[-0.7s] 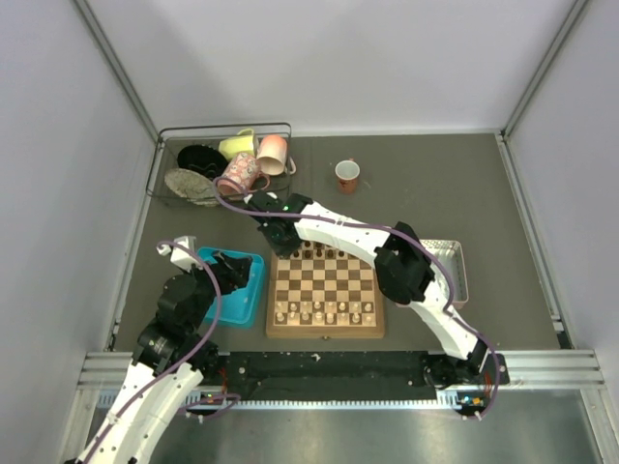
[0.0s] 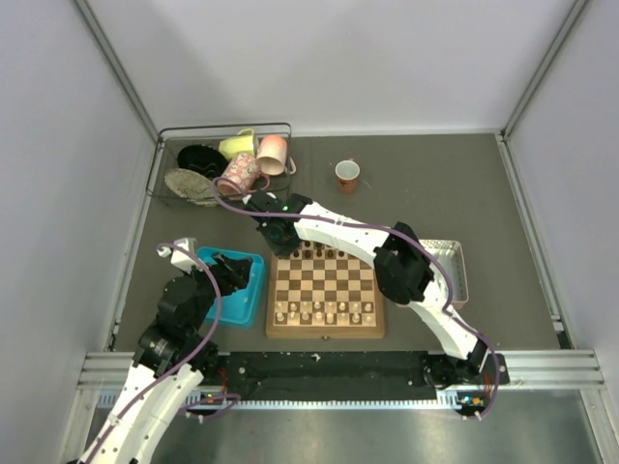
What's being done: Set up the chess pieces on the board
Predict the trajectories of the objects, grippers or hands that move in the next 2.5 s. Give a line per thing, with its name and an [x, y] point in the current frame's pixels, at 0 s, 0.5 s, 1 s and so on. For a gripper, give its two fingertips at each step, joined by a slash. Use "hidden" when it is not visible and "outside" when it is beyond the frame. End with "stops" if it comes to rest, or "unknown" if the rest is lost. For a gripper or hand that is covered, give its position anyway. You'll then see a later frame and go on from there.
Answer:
robot's left gripper: [227, 263]/[249, 258] [226, 263]/[248, 258] [226, 263]/[248, 258] [226, 263]/[248, 258] [224, 262]/[246, 257] [208, 255]/[238, 247]
robot's right gripper: [283, 256]/[286, 254] [280, 258]/[285, 255] [283, 254]/[286, 252] [280, 253]/[285, 250] [275, 244]/[286, 237] [361, 204]/[393, 199]

